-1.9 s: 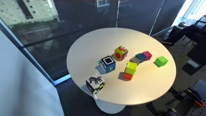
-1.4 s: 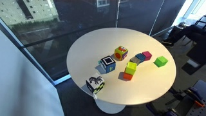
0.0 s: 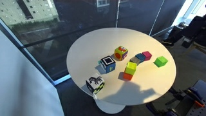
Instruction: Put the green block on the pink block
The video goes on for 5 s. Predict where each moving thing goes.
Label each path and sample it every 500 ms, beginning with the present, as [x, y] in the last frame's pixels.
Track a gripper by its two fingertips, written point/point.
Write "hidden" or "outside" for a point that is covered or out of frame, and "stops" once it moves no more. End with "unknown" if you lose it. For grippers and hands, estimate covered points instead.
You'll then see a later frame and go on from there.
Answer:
gripper: [205, 41]/[186, 47] [199, 43]/[183, 47] [199, 45]/[182, 48] [199, 45]/[182, 48] [197, 45]/[181, 48] [190, 46]/[177, 47] [183, 51]/[171, 54] [180, 56]/[168, 59] [175, 58]/[164, 61] [172, 57]/[161, 61] [171, 58]/[160, 61]

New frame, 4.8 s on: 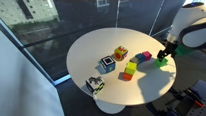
green block: [161, 62] [161, 62] [161, 62] [162, 61] [164, 59] [164, 56] [161, 52] [156, 51] [151, 51] [147, 52] [146, 52]
gripper: [172, 57]/[161, 61] [171, 59]/[160, 62] [171, 59]/[160, 63] [167, 61]/[160, 63] [168, 59]/[161, 61] [171, 55]/[164, 57] [167, 52]/[160, 54] [162, 50]/[155, 52] [157, 51]/[150, 52] [153, 51]/[146, 53] [151, 52]/[144, 53]

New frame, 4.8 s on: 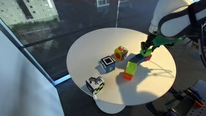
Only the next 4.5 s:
gripper: [152, 51]/[145, 53] [151, 51]/[143, 53] [154, 50]/[142, 52] [156, 49]/[145, 51] [169, 48]/[156, 51] [187, 46]/[171, 50] outside/[192, 45] outside outside outside

